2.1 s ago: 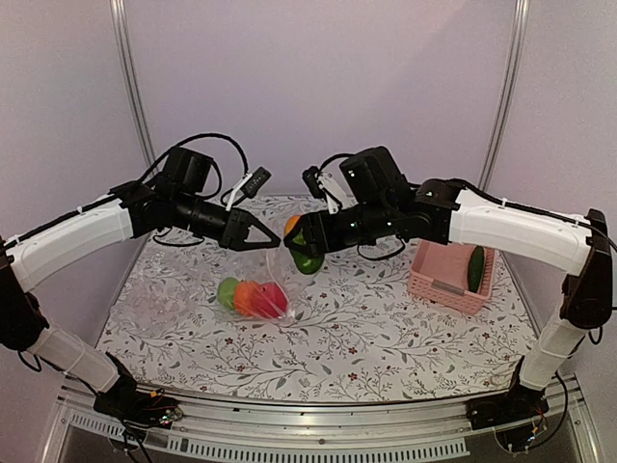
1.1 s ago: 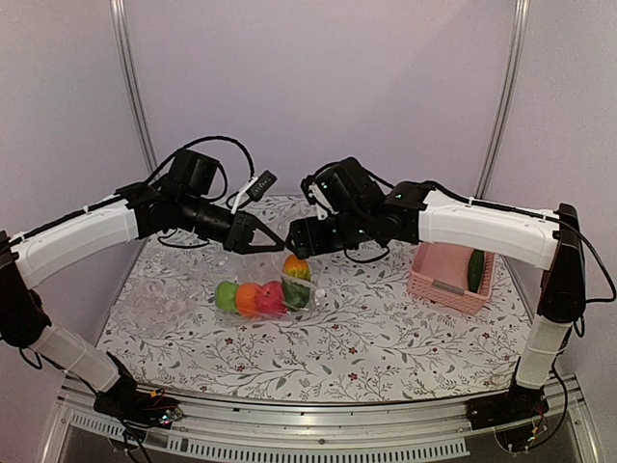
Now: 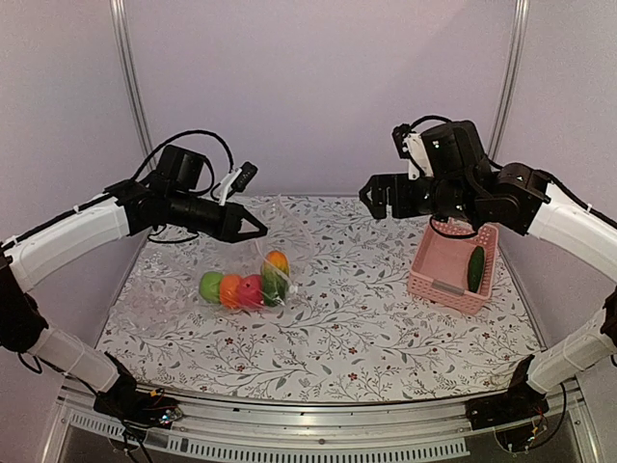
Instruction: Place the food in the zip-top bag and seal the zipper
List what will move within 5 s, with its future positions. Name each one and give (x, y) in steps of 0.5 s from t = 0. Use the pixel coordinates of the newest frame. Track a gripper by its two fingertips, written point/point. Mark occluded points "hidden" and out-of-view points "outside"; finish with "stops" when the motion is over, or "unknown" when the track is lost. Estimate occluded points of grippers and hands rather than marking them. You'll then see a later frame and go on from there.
clear zip-top bag: (260, 263) (259, 262) (260, 262) (260, 262) (261, 262) (261, 262) (261, 263) (262, 263) (262, 264) (268, 268) (275, 273)
green and orange mango: (275, 278) (273, 277) (273, 277) (274, 277) (275, 278) (275, 279) (275, 279) (275, 280) (276, 281) (279, 287) (284, 294)
dark green cucumber: (475, 269) (475, 269) (475, 269) (475, 269) (475, 269) (472, 268) (470, 261) (472, 249) (473, 237) (442, 226) (373, 242)
green apple: (214, 287) (215, 287) (217, 287) (219, 286) (219, 286) (219, 286) (219, 285) (219, 285) (220, 285) (224, 285) (230, 285)
orange fruit: (233, 291) (232, 291) (234, 291) (235, 291) (236, 291) (236, 291) (236, 291) (237, 291) (237, 291) (240, 293) (245, 294)
red apple: (253, 292) (251, 291) (251, 291) (253, 291) (254, 292) (254, 292) (254, 292) (254, 293) (254, 293) (257, 297) (261, 302)
robot's left gripper: (265, 231)/(265, 231) (262, 227)/(262, 227) (260, 227)/(260, 227) (260, 226)/(260, 226) (261, 228)/(261, 228) (262, 227)/(262, 227) (262, 228)/(262, 228) (264, 229)/(264, 229) (266, 231)/(266, 231) (273, 239)/(273, 239) (282, 249)/(282, 249)
robot's right gripper: (361, 195)/(402, 192) (417, 205)/(455, 210) (437, 233)/(473, 238) (455, 253)/(482, 258) (459, 255)/(482, 258) (463, 259)/(483, 261) (460, 260)/(477, 262) (460, 261)/(474, 262) (467, 230)/(481, 233) (439, 207)/(453, 210) (362, 230)/(375, 231)

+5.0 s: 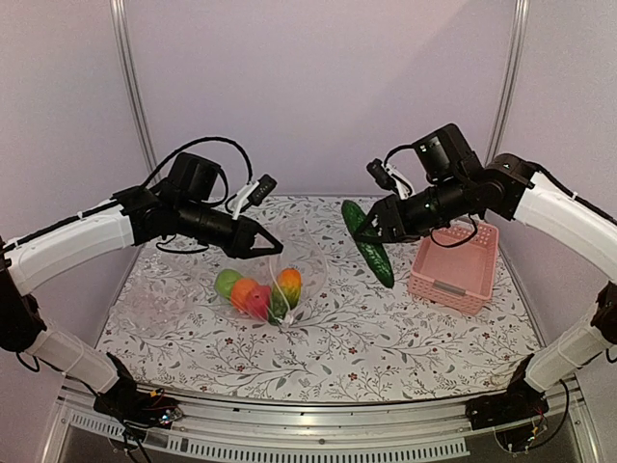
clear zip-top bag: (276, 273) (276, 275) (283, 281) (277, 279) (267, 273) (254, 266) (252, 264) (252, 264) (255, 264) (272, 258) (300, 247)
green and orange mango: (284, 294) (285, 296) (291, 303) (292, 297) (284, 290) (271, 281) (268, 280) (268, 280) (270, 277) (282, 268) (307, 259)
dark green cucumber: (367, 243) (326, 279) (312, 270) (301, 272) (286, 277) (270, 272) (267, 271) (267, 271) (270, 268) (279, 262) (290, 263)
green apple: (230, 285) (230, 285) (236, 286) (229, 293) (219, 292) (208, 284) (206, 283) (206, 283) (209, 282) (244, 285) (314, 300)
orange fruit: (246, 294) (247, 294) (253, 297) (248, 300) (239, 298) (227, 290) (225, 288) (225, 288) (227, 287) (259, 292) (328, 308)
red apple: (261, 302) (262, 303) (268, 308) (268, 306) (261, 303) (249, 295) (246, 294) (246, 294) (247, 292) (268, 283) (313, 272)
robot's left gripper: (282, 249)/(282, 249) (283, 251)/(283, 251) (291, 263)/(291, 263) (292, 264)/(292, 264) (279, 243)/(279, 243) (267, 235)/(267, 235) (265, 234)/(265, 234) (265, 234)/(265, 234) (265, 234)/(265, 234) (226, 211)/(244, 211) (201, 191)/(223, 191)
robot's right gripper: (355, 238)/(369, 238) (313, 274)/(327, 273) (295, 258)/(311, 262) (285, 253)/(303, 257) (280, 255)/(309, 256) (283, 261)/(310, 259) (277, 301)/(299, 297) (282, 302)/(292, 300) (289, 301)/(289, 301) (290, 242)/(290, 242) (301, 196)/(301, 196)

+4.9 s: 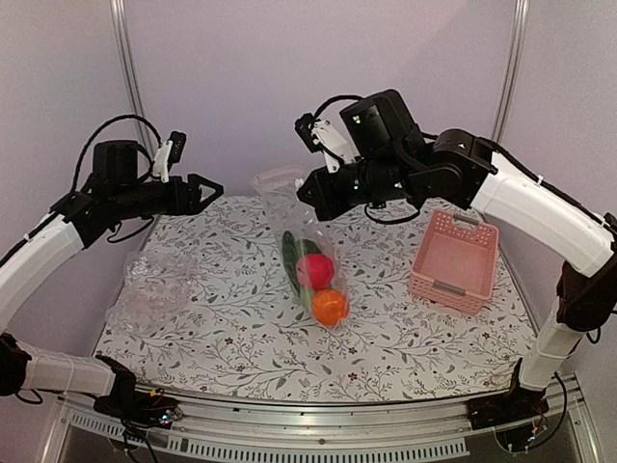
clear zip-top bag: (301, 246) (294, 252) (295, 263) (305, 279) (310, 290) (309, 291) (309, 292) (309, 292) (307, 288) (296, 282) (287, 282)
green and orange mango: (308, 258) (302, 262) (300, 271) (302, 285) (302, 294) (303, 294) (303, 295) (300, 296) (298, 299) (291, 310) (280, 308)
dark green cucumber: (291, 263) (285, 265) (281, 272) (280, 286) (280, 294) (280, 296) (280, 297) (278, 298) (276, 303) (270, 319) (259, 315)
green apple: (314, 299) (309, 304) (307, 314) (310, 329) (309, 339) (310, 339) (310, 340) (310, 339) (312, 338) (316, 339) (305, 335)
orange fruit: (329, 307) (322, 314) (321, 324) (327, 338) (329, 348) (329, 349) (330, 350) (330, 348) (335, 343) (347, 335) (335, 332)
red apple: (314, 271) (308, 282) (307, 294) (312, 308) (311, 317) (310, 320) (312, 320) (310, 320) (312, 318) (318, 312) (307, 309)
robot's left gripper: (200, 190)/(222, 190) (204, 183)/(220, 190) (233, 183)/(238, 215) (311, 210)/(313, 239) (329, 226)/(331, 251) (339, 226)/(339, 248) (331, 236)/(331, 256) (328, 245)/(328, 246) (322, 230)/(322, 230) (305, 216)/(305, 216) (302, 221)/(302, 221)
robot's right gripper: (300, 196)/(300, 196) (305, 213)/(305, 213) (318, 243)/(318, 243) (343, 251)/(343, 251) (344, 260)/(344, 260) (342, 264)/(342, 264) (345, 264)/(345, 264) (344, 263)/(344, 263) (350, 262)/(363, 234) (339, 228)/(352, 211) (321, 231)/(328, 222)

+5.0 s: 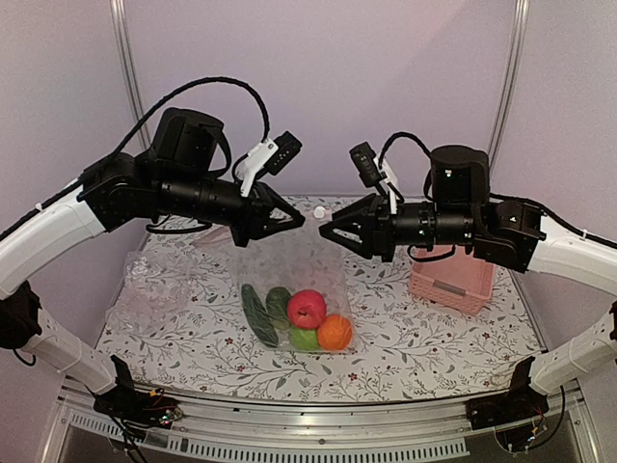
clear zip-top bag: (287, 282) (286, 287) (285, 292) stops
green and orange mango: (280, 308) (280, 313) stops
dark green cucumber: (258, 315) (259, 322) (259, 328) stops
green apple: (305, 335) (305, 340) (306, 346) stops
orange fruit: (335, 332) (336, 337) (337, 342) (337, 344) (337, 343) (336, 341) stops
red apple: (307, 309) (306, 315) (306, 322) (306, 326) (305, 326) (305, 325) (305, 325) (305, 326) (305, 325) (306, 322) (307, 320)
robot's left gripper: (302, 221)/(302, 221) (299, 214)/(310, 230) (305, 211)/(311, 228) (321, 221)/(324, 233) (323, 225)/(325, 232) (316, 220)/(317, 225) (316, 222)/(318, 228) (317, 225)/(318, 226) (317, 223)/(317, 225) (313, 222)/(314, 224) (308, 222)/(308, 224)
robot's right gripper: (321, 231)/(328, 222) (320, 230)/(320, 230) (317, 239)/(317, 239) (316, 242)/(316, 242) (317, 243)/(317, 243) (317, 243)/(317, 243) (317, 243)/(317, 243) (317, 243)/(317, 243) (318, 239)/(318, 239) (321, 234)/(321, 234) (325, 231)/(325, 231)

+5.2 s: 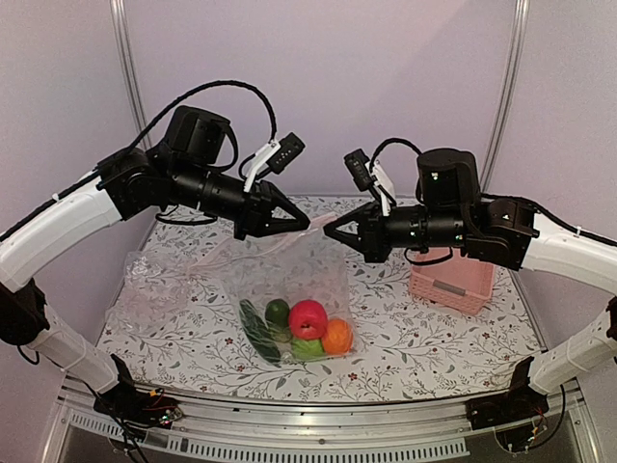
clear zip-top bag: (284, 290) (294, 284) (303, 280) (309, 274) (315, 269) (324, 262) (330, 259) (333, 258) (332, 252) (329, 253) (326, 261)
green and orange mango: (278, 316) (283, 317) (288, 316) (294, 311) (300, 305) (310, 298) (315, 295) (319, 294) (321, 290) (319, 284) (314, 272)
dark green cucumber: (258, 331) (264, 332) (270, 331) (276, 326) (282, 319) (292, 311) (297, 307) (301, 307) (302, 299) (301, 287) (299, 281)
green apple: (308, 344) (312, 339) (316, 335) (321, 330) (326, 323) (335, 317) (340, 315) (344, 314) (345, 310) (344, 300) (340, 289)
orange fruit: (335, 337) (337, 328) (340, 323) (344, 318) (349, 311) (358, 305) (363, 304) (367, 303) (369, 301) (366, 293) (362, 284)
red apple: (308, 319) (313, 313) (319, 308) (325, 303) (331, 296) (341, 289) (346, 287) (350, 287) (350, 281) (344, 271) (340, 263)
robot's left gripper: (306, 222)/(306, 224) (298, 225)/(299, 226) (292, 228)/(293, 229) (282, 225)/(283, 227) (273, 226)/(274, 228) (266, 225)/(267, 227) (258, 220)/(259, 222) (259, 219)/(260, 220) (264, 216)/(271, 223) (229, 211)/(254, 223) (179, 227)/(211, 224)
robot's right gripper: (327, 228)/(327, 228) (341, 220)/(341, 220) (350, 217)/(350, 217) (360, 211)/(360, 211) (369, 207)/(369, 207) (379, 203)/(379, 203) (388, 201)/(388, 201) (389, 201)/(389, 201) (379, 207)/(395, 207) (374, 208)/(410, 208) (398, 212)/(432, 216)

